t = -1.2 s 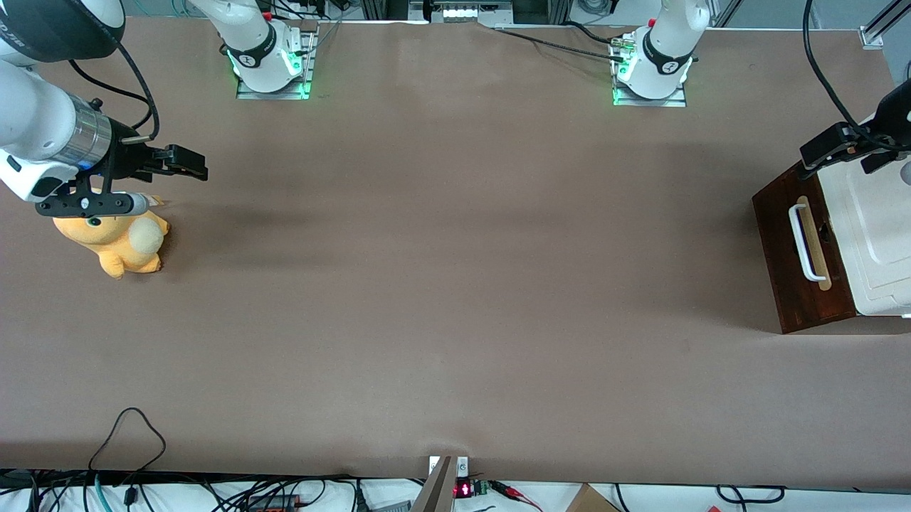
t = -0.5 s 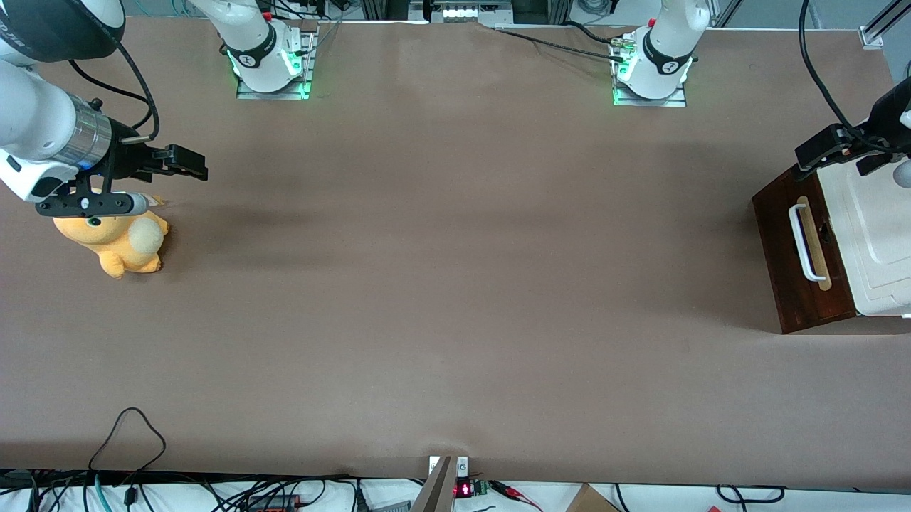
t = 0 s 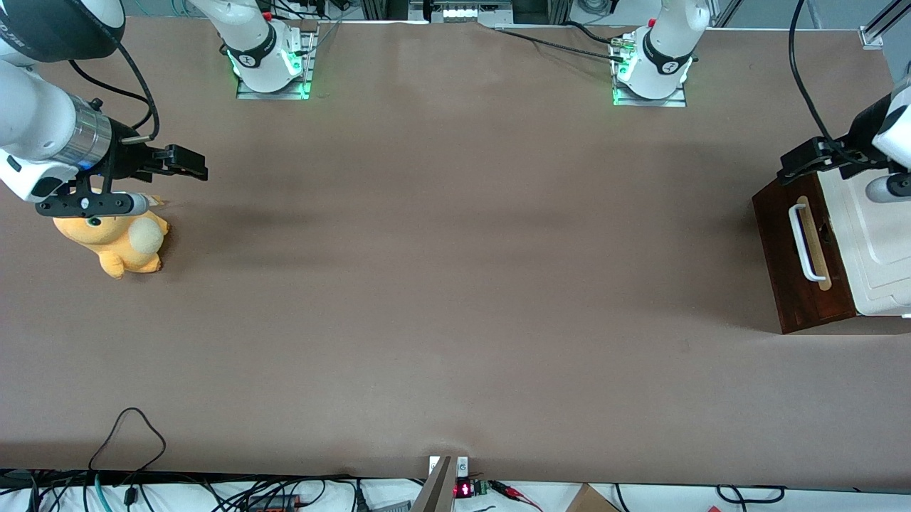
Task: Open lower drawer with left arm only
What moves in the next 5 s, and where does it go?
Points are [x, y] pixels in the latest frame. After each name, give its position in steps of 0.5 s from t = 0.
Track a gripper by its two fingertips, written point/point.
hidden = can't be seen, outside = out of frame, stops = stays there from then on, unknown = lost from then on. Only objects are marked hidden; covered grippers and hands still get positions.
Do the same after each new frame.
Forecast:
gripper: [781, 179]/[840, 174] [788, 196]/[856, 187] [778, 214]/[834, 203] [775, 238]/[817, 233] [774, 245]/[815, 240] [775, 232]/[811, 223] [790, 231]/[824, 219] [795, 238]/[822, 229] [802, 240]/[824, 233] [809, 239]/[819, 236] [809, 239]/[816, 237]

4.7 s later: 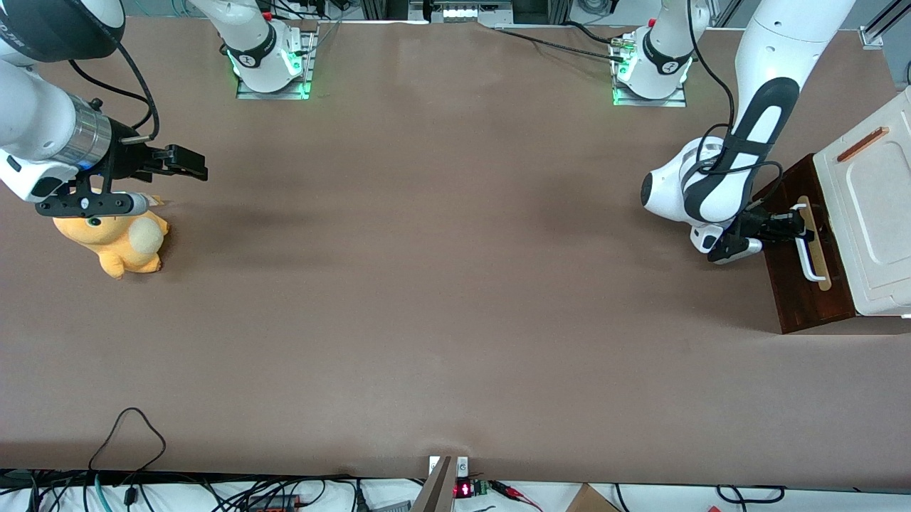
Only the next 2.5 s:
wooden drawer with white handle: [856, 245] [853, 245] [837, 245] [816, 245] [796, 246] [791, 246]
gripper: [810, 239]/[817, 236] [808, 240]/[815, 238] [785, 242]/[792, 240] [750, 245]/[757, 243] [739, 247]/[746, 244] [723, 254]/[742, 248]

